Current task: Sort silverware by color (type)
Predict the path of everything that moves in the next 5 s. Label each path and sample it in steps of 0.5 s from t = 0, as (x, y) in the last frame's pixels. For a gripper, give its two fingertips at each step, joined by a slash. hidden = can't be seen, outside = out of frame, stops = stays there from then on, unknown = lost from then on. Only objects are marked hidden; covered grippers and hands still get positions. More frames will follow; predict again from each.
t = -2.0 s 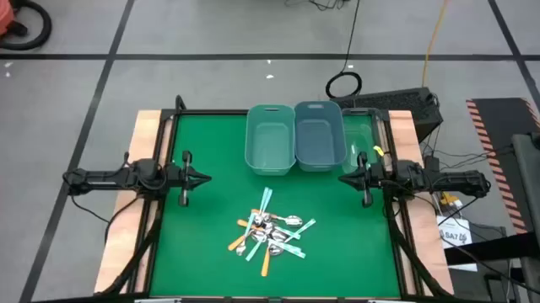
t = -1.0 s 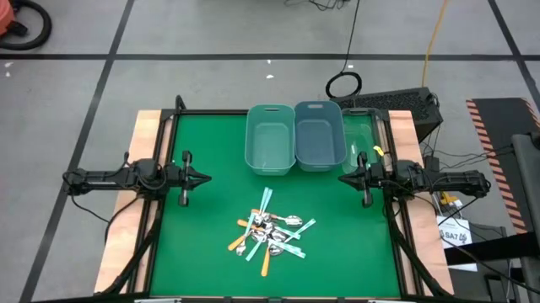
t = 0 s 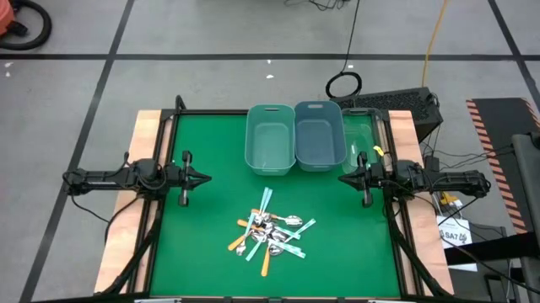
robot's right gripper: (338, 180)/(338, 180) (338, 180)/(338, 180) (338, 180)/(338, 180) (339, 180)/(339, 180) (345, 171)/(345, 171) (349, 155)/(349, 155) (346, 145)/(346, 145) (338, 155)/(338, 155) (330, 165)/(330, 165) (320, 191)/(320, 191) (315, 202)/(315, 202)

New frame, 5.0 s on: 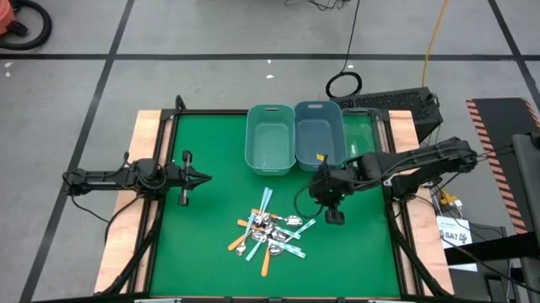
robot's left gripper: (212, 178)/(212, 180) (205, 168)/(205, 170) (212, 155)/(212, 156) (228, 170)/(228, 171) (234, 206)/(234, 207) (242, 226)/(242, 228) (233, 227)/(238, 236) (231, 214)/(236, 223) (239, 210)/(243, 220) stops
robot's right gripper: (315, 202)/(315, 202) (313, 205)/(313, 205) (308, 209)/(308, 209) (315, 222)/(315, 222) (306, 229)/(305, 225) (307, 243)/(306, 236) (302, 237)/(302, 230) (308, 235)/(307, 226) (312, 231)/(310, 218) (311, 225)/(308, 213) (312, 231)/(307, 220)

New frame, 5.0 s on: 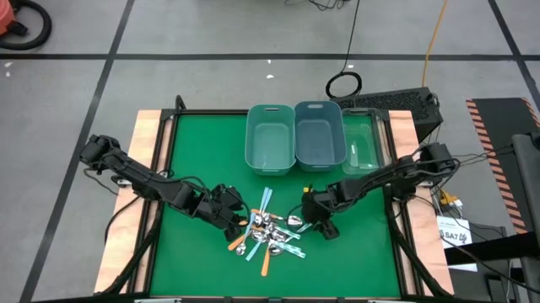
large teal-handled spoon: (293, 237) (292, 237) (292, 236) (305, 230) (307, 222) (304, 200) (301, 169) (311, 144) (329, 130) (342, 126) (352, 127)
large teal-handled spoon: (277, 228) (277, 228) (271, 219) (268, 218) stops
large teal-handled spoon: (279, 244) (279, 244) (278, 235) (280, 231) stops
small teal-handled spoon: (246, 234) (246, 234) (240, 233) stops
robot's left gripper: (243, 209)/(247, 218) (243, 213)/(246, 222) (242, 215)/(245, 224) (245, 214)/(248, 223) (247, 211)/(251, 220) (250, 197)/(254, 207) (252, 179)/(255, 189) (252, 177)/(256, 187) (252, 174)/(256, 184) (252, 169)/(257, 179) (253, 162)/(257, 171)
robot's right gripper: (312, 231)/(307, 220) (310, 231)/(308, 225) (312, 233)/(312, 231) (322, 227)/(322, 226) (326, 227)/(325, 226) (312, 212)/(313, 211) (304, 182)/(305, 181) (320, 152)/(321, 151) (337, 142)/(339, 142) (353, 137)/(355, 136) (359, 140)/(360, 139)

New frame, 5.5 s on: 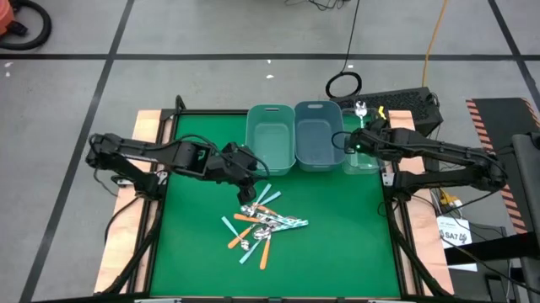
large teal-handled spoon: (362, 129) (360, 134) (356, 140) (355, 147) stops
robot's left gripper: (257, 170)/(261, 180) (260, 175)/(264, 185) (260, 173)/(264, 183) (260, 170)/(264, 179) (257, 181)/(262, 190) (242, 201)/(247, 210) (254, 218)/(257, 228) (279, 226)/(280, 237) (279, 212)/(280, 223) (281, 208)/(281, 219) (282, 209)/(280, 226)
robot's right gripper: (361, 141)/(363, 141) (364, 143)/(366, 143) (362, 147)/(363, 147) (361, 152)/(365, 151) (355, 142)/(361, 141) (334, 144)/(338, 141) (325, 178)/(328, 173) (338, 198)/(339, 192) (345, 199)/(345, 192) (342, 194)/(343, 187) (343, 194)/(344, 187)

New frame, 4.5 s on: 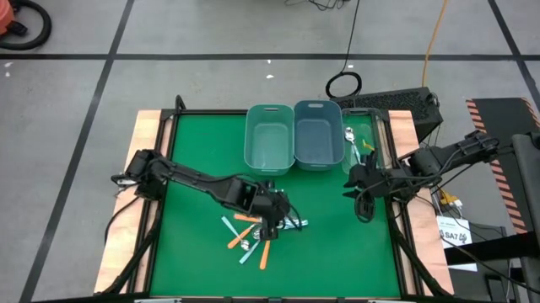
large teal-handled spoon: (267, 217) (267, 217) (267, 217) (266, 216) (266, 217) (280, 211) (293, 212) (309, 215) stops
robot's left gripper: (281, 208)/(281, 219) (282, 209)/(280, 226) (283, 212)/(281, 227) (284, 217)/(283, 223) (286, 218)/(286, 221) (301, 208)/(301, 211) (314, 208)/(315, 212) (323, 211)/(324, 215) (325, 211)/(326, 214) stops
robot's right gripper: (342, 194)/(343, 187) (343, 194)/(344, 187) (344, 194)/(345, 187) (344, 194)/(345, 187) (344, 194)/(345, 188) (344, 194)/(345, 187) (336, 199)/(336, 192) (336, 211)/(334, 201) (334, 211)/(332, 198) (331, 211)/(330, 202) (330, 211)/(328, 203)

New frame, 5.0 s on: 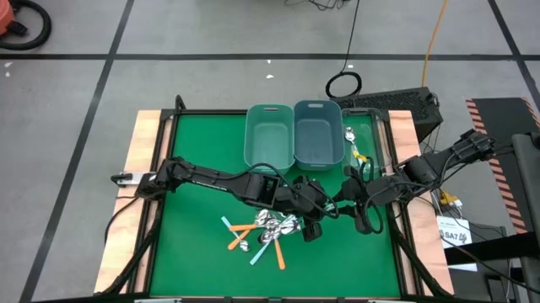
large teal-handled spoon: (310, 216) (310, 214) (311, 211) (321, 198) (321, 160) (341, 130) (354, 134) (367, 138) (369, 142) (366, 144) (362, 148)
robot's left gripper: (328, 208)/(329, 212) (328, 209)/(329, 212) (318, 194)/(325, 211) (286, 181)/(292, 195) (258, 149)/(260, 156) (250, 166)/(252, 172) (243, 188)/(245, 194) (243, 183)/(246, 189) (245, 175)/(248, 180) stops
robot's right gripper: (330, 211)/(328, 203) (330, 210)/(329, 207) (332, 207)/(332, 204) (341, 193)/(341, 190) (344, 161)/(346, 159) (359, 135)/(362, 134) (370, 128)/(374, 127) (378, 139)/(381, 139) (372, 146)/(375, 146) (367, 146)/(370, 146) (365, 150)/(370, 149)

